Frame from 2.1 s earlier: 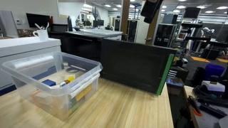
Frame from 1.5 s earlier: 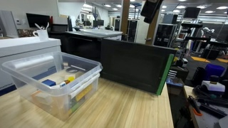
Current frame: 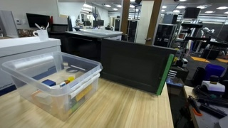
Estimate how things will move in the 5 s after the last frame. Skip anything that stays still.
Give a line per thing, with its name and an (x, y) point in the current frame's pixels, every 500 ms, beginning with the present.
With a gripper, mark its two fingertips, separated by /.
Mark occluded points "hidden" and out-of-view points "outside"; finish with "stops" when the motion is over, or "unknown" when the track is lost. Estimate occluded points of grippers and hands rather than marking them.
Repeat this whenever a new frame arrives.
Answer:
black two-finger robot gripper: (137, 4)/(143, 0) (132, 1)/(141, 5) (132, 8)/(144, 12) (134, 19)/(146, 22) (136, 28)/(148, 30) (138, 36)/(149, 37) (139, 43)/(151, 43) (139, 41)/(151, 40) (140, 42)/(151, 42) (138, 45)/(149, 45) (136, 46)/(147, 47)

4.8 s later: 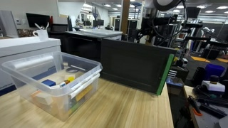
black two-finger robot gripper: (137, 45)/(148, 46) (135, 48)/(146, 49) (133, 50)/(143, 51) (130, 51)/(140, 52) (127, 51)/(136, 53) (125, 52)/(134, 54) (124, 53)/(134, 55) (123, 55)/(131, 57) (121, 57)/(129, 59) stops

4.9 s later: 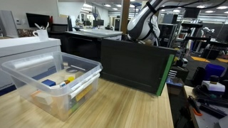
black two-finger robot gripper: (120, 57)/(129, 59) (118, 55)/(126, 58) (117, 55)/(126, 57) (115, 57)/(124, 59) (114, 58)/(122, 60) (114, 59)/(122, 61) (113, 59)/(122, 61) (113, 59)/(121, 62) (113, 61)/(121, 63) stops

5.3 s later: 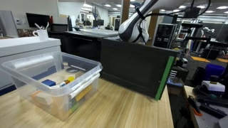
black two-finger robot gripper: (113, 62)/(121, 64) (114, 60)/(122, 62) (119, 57)/(128, 59) (124, 54)/(133, 56) (126, 51)/(136, 53) (125, 45)/(134, 47) (123, 41)/(133, 43) (122, 42)/(132, 44) (121, 44)/(131, 47) (122, 46)/(131, 48) (128, 49)/(137, 51)

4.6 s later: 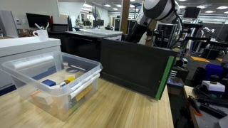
black two-finger robot gripper: (122, 46)/(131, 48) (129, 50)/(138, 52) (131, 54)/(140, 56) (130, 58)/(139, 60) (129, 62)/(138, 64) (127, 65)/(136, 67) (125, 66)/(135, 68) (124, 66)/(134, 67) (124, 65)/(132, 67) (123, 62)/(130, 64) (124, 59)/(128, 60)

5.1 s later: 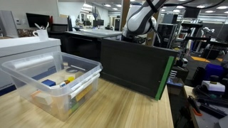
black two-finger robot gripper: (124, 58)/(128, 59) (124, 57)/(127, 58) (124, 56)/(127, 57) (125, 56)/(128, 56) (126, 55)/(129, 56) (127, 54)/(130, 55) (128, 54)/(131, 54) (132, 60)/(135, 61) (138, 68)/(141, 69) (139, 73)/(142, 74) (136, 77)/(139, 78)

